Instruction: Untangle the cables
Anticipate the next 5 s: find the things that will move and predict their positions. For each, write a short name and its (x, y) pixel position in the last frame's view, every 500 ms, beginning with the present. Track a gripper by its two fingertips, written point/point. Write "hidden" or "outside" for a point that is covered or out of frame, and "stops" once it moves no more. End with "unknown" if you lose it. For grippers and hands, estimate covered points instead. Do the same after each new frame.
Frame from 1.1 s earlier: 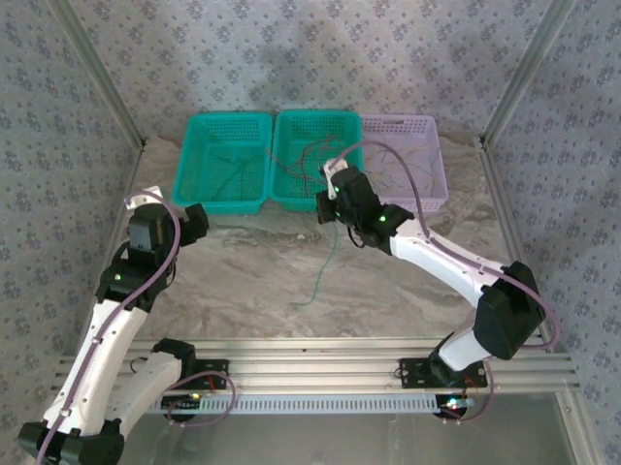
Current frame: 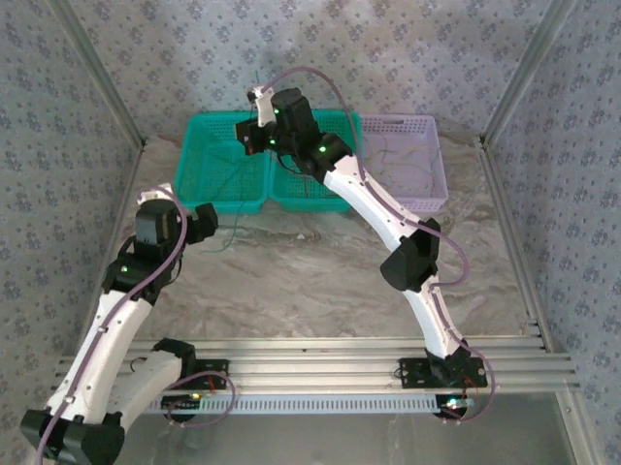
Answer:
thin green cable: (243, 176) (241, 187) (239, 199) (231, 208) (222, 203) (220, 176) (226, 173) (231, 177) (237, 175) stops
robot's left gripper: (167, 220)/(205, 208) (211, 211)/(242, 205) (235, 216)/(253, 213) (241, 215)/(241, 215) (222, 197)/(222, 197) (205, 160)/(205, 159) (209, 161)/(209, 160) (214, 161)/(214, 161) (206, 170)/(232, 164) (186, 145)/(221, 132) (162, 195)/(200, 181)
robot's right gripper: (238, 127)/(238, 127) (219, 147)/(219, 146) (216, 151)/(216, 151) (229, 156)/(229, 156) (255, 183)/(267, 180) (301, 186)/(325, 177) (325, 217)/(350, 206) (331, 233)/(355, 222) (336, 238)/(362, 226) (376, 225)/(415, 221) (439, 224)/(478, 234)

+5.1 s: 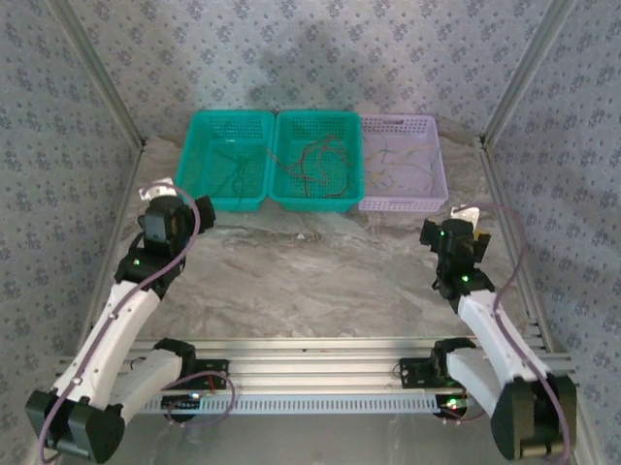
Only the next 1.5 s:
robot's left gripper: (161, 211)/(199, 199) (158, 240)/(196, 231) (158, 240)/(192, 229) (169, 233)/(202, 226)
robot's right gripper: (436, 223)/(474, 232) (427, 224)/(460, 231) (421, 221)/(454, 226) (421, 221)/(454, 225)

